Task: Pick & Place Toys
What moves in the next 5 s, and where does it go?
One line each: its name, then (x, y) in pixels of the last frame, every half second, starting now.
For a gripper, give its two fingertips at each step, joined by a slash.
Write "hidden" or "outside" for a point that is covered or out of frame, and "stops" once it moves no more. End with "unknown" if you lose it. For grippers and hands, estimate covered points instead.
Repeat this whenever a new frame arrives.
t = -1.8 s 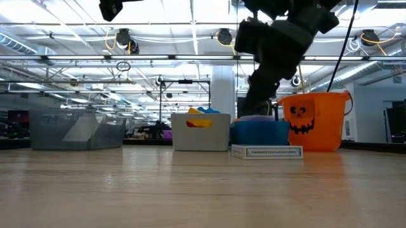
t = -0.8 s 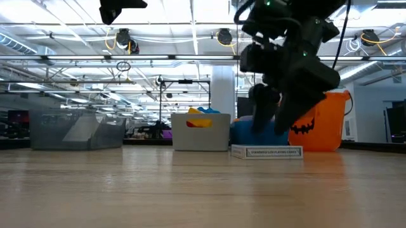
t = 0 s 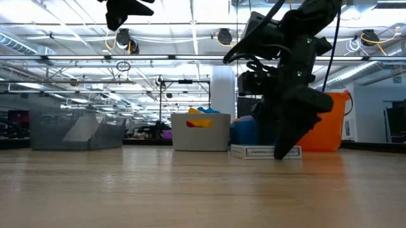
white playing card box: (266, 151) (258, 134) (238, 71) (226, 46) (226, 47) (226, 48) (224, 48) (220, 48) (161, 59) (107, 84) (104, 108)
robot's left gripper: (155, 14)/(155, 3) (157, 9)/outside (182, 7)/outside (202, 41)/(206, 28) (213, 49)/(217, 37) (213, 51)/(217, 39) (214, 49)/(217, 40) (215, 43)/(217, 36) (178, 46)/(180, 40) (87, 79)/(90, 76) (99, 99)/(104, 98)
robot's right gripper: (276, 157)/(261, 153) (267, 141)/(256, 139) (235, 66)/(233, 71) (227, 51)/(228, 56) (226, 51)/(227, 55) (225, 50)/(227, 55) (225, 50)/(226, 54) (231, 35)/(232, 42) (253, 27)/(254, 36) (249, 40)/(252, 50) (251, 48)/(255, 58)

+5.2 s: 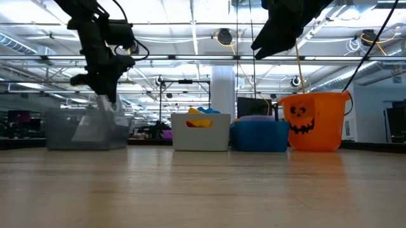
white playing card box: (113, 115) (105, 121) (103, 125) (101, 129) stops
robot's left gripper: (108, 104)/(112, 103) (105, 109)/(110, 108) (109, 109)/(117, 107) (108, 105)/(119, 101) (135, 18)/(138, 7) outside (98, 14)/(98, 0) (119, 28)/(119, 27) (117, 34)/(117, 33) (107, 34)/(107, 33) (107, 43)/(107, 42)
robot's right gripper: (251, 48)/(255, 58) (252, 49)/(255, 58) (252, 49)/(256, 59) (252, 49)/(256, 59) (248, 18)/(252, 34) outside (284, 15)/(285, 21) (287, 49)/(287, 49) (295, 60)/(295, 60) (303, 66)/(303, 66) (301, 70)/(301, 70)

